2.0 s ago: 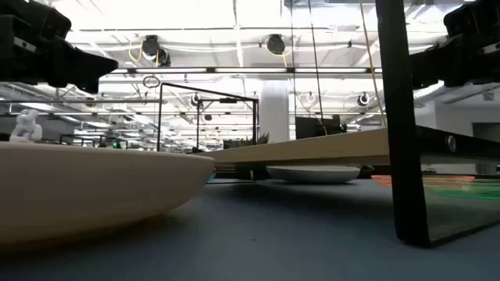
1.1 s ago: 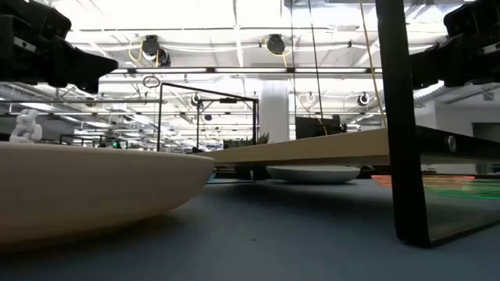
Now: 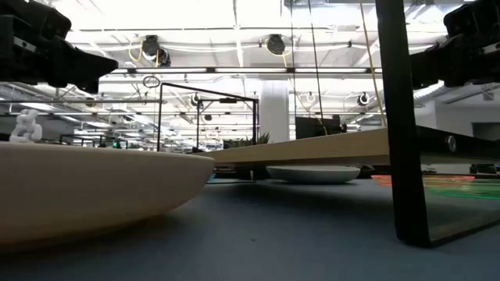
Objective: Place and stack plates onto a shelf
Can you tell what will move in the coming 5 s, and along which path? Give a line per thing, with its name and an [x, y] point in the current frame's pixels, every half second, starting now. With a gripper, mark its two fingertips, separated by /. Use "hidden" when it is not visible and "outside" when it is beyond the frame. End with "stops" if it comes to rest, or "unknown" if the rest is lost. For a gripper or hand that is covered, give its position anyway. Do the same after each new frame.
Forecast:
robot's left gripper: [115, 64]/[114, 64] [115, 64]/[114, 64] [115, 64]/[114, 64] [115, 64]/[114, 64] [115, 64]/[114, 64] [115, 64]/[114, 64] [115, 64]/[114, 64] [115, 63]/[115, 63] [120, 48]/[120, 48] [130, 4]/[130, 3] outside
robot's right gripper: [397, 82]/[397, 82] [397, 81]/[397, 81] [397, 81]/[397, 81] [393, 68]/[393, 68] [375, 10]/[375, 10] outside outside outside outside outside outside

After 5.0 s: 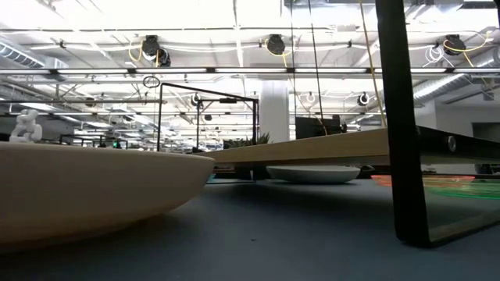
translucent orange plate: [423, 181] [423, 181] [423, 181] [423, 181] [423, 181] [423, 181] [423, 181] [423, 181] [419, 180] [406, 174] [409, 167]
robot's right gripper: outside outside [337, 29]/[337, 29] [338, 101]/[338, 101] [341, 140]/[340, 140] [340, 162]/[338, 161] [352, 166]/[350, 166] [380, 172]/[380, 171] [391, 186]/[390, 184] [393, 190]/[393, 190] [398, 183]/[398, 183]

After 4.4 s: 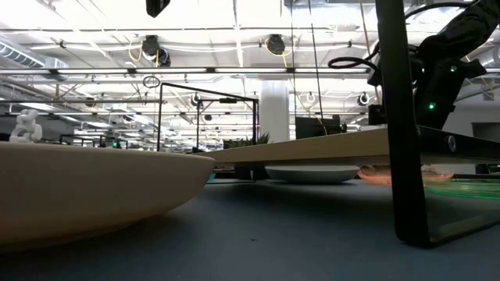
translucent orange plate: [405, 176] [409, 169] [412, 162] hidden [366, 80] [346, 61] [323, 50] [300, 37] [270, 47] [245, 78] [239, 106]
robot's right gripper: [394, 190]/[394, 190] [395, 185]/[395, 185] [401, 161]/[401, 161] [384, 122]/[384, 122] [362, 72]/[362, 72] [345, 43]/[345, 43] [326, 24]/[326, 24] [310, 18]/[310, 18] [291, 32]/[291, 32] [263, 67]/[263, 67] [255, 101]/[255, 101]

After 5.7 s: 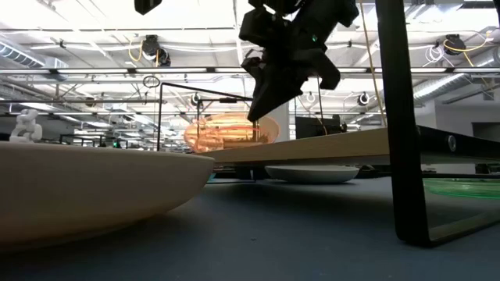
translucent orange plate: [231, 133] [230, 140] [229, 144] [229, 146] [228, 151] stops
robot's left gripper: outside outside outside outside outside outside outside outside [92, 99]/[80, 91] [60, 162]/[47, 156] [60, 180]/[50, 175]
robot's right gripper: [250, 127]/[250, 127] [248, 138]/[248, 138] [248, 147]/[248, 147] [239, 142]/[239, 142] [240, 143]/[239, 142] [243, 120]/[242, 120] [285, 68]/[284, 72] [312, 35]/[312, 41] [351, 29]/[350, 36] [361, 16]/[359, 23] [363, 12]/[360, 18]

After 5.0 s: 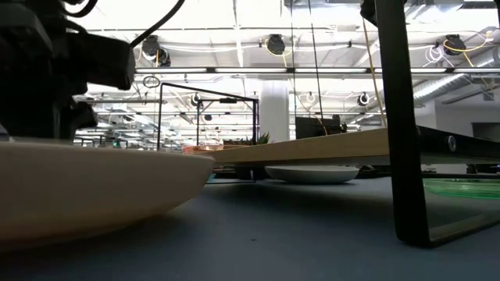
cream ceramic plate: [77, 193] [65, 187] [62, 164] [88, 72] [116, 37] [183, 29] [255, 33] [286, 39] [312, 41] [333, 39] [323, 52]
robot's left gripper: [60, 180]/[50, 175] [66, 177]/[61, 175] [62, 175]/[62, 175] [71, 125]/[70, 124] [98, 91]/[98, 91] [149, 82]/[149, 82] [194, 83]/[195, 82] [220, 74]/[220, 73] [244, 81]/[245, 81] [248, 89]/[249, 89] [236, 102]/[236, 102]
robot's right gripper: [363, 12]/[360, 18] [363, 12]/[360, 18] [363, 12]/[360, 18] [363, 12]/[360, 18] [363, 12]/[360, 18] [361, 14]/[361, 15] [361, 15]/[361, 15] [361, 14]/[361, 14] [361, 3]/[361, 3] stops

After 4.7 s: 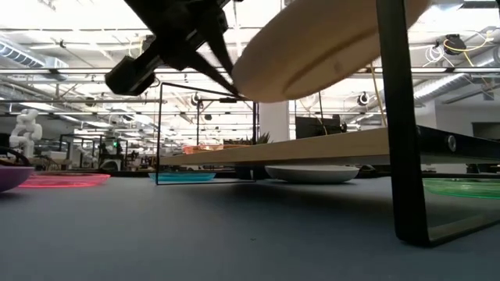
cream ceramic plate: [333, 41] [317, 59] [314, 77] [336, 90] [349, 97] [346, 99] [352, 109] [356, 115] stops
robot's left gripper: [243, 94]/[244, 93] [230, 107]/[231, 106] [222, 119]/[224, 117] [233, 132]/[235, 130] [250, 139]/[252, 137] [247, 141]/[250, 139] [249, 139]/[258, 132] [240, 144]/[262, 125] [215, 116]/[237, 98] [169, 75]/[188, 52] [68, 87]/[70, 71]

